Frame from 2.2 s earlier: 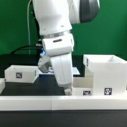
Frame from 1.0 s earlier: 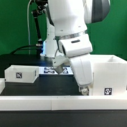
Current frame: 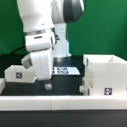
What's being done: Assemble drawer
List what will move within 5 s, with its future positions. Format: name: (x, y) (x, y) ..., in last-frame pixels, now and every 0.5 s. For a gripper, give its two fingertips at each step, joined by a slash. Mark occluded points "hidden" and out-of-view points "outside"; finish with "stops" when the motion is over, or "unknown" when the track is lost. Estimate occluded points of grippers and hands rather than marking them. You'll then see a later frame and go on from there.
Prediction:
white drawer with knob: (22, 74) (22, 74) (22, 74) (22, 74) (22, 74) (22, 74) (22, 74) (22, 74) (22, 74) (22, 74) (27, 74)
gripper: (47, 87)/(48, 80) (35, 74)/(38, 68) (33, 74)/(40, 69) (26, 72)/(39, 67) (20, 67)/(37, 65) (20, 67)/(38, 65) (23, 68)/(41, 67) (24, 72)/(41, 71) (27, 76)/(44, 75) (33, 76)/(39, 76) (39, 76)/(40, 76)

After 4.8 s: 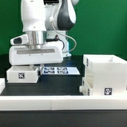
white drawer with knob: (23, 74) (33, 74) (42, 72) (39, 75) (45, 76) (51, 76) (57, 76) (64, 76) (68, 76) (71, 76) (74, 76)
gripper: (37, 76)/(38, 76) (48, 75)/(49, 75) (56, 72)/(57, 72) (50, 75)/(51, 75) (49, 76)/(50, 75) (49, 75)/(50, 75) (49, 75)/(49, 74) (57, 74)/(57, 74) (58, 75)/(58, 74) (62, 74)/(62, 74) (64, 75)/(64, 74)

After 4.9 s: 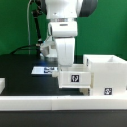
white drawer with knob: (74, 76) (75, 76) (77, 76) (76, 77) (77, 77) (80, 76) (81, 76) (81, 76) (79, 77) stops
gripper: (64, 75)/(64, 74) (66, 75)/(66, 75) (67, 75)/(67, 75) (66, 75)/(66, 75) (66, 76)/(66, 75) (70, 75)/(69, 75) (70, 75)/(70, 75) (72, 75)/(69, 70) (68, 68)/(65, 62) (62, 64)/(59, 58) (56, 70)/(54, 64)

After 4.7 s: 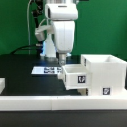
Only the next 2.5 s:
white drawer with knob: (79, 77) (79, 77) (79, 77) (82, 76) (90, 76) (102, 76)
gripper: (61, 65)/(58, 59) (55, 75)/(53, 67) (58, 82)/(57, 73) (62, 82)/(60, 74) (73, 82)/(70, 73) (86, 83)/(81, 74)

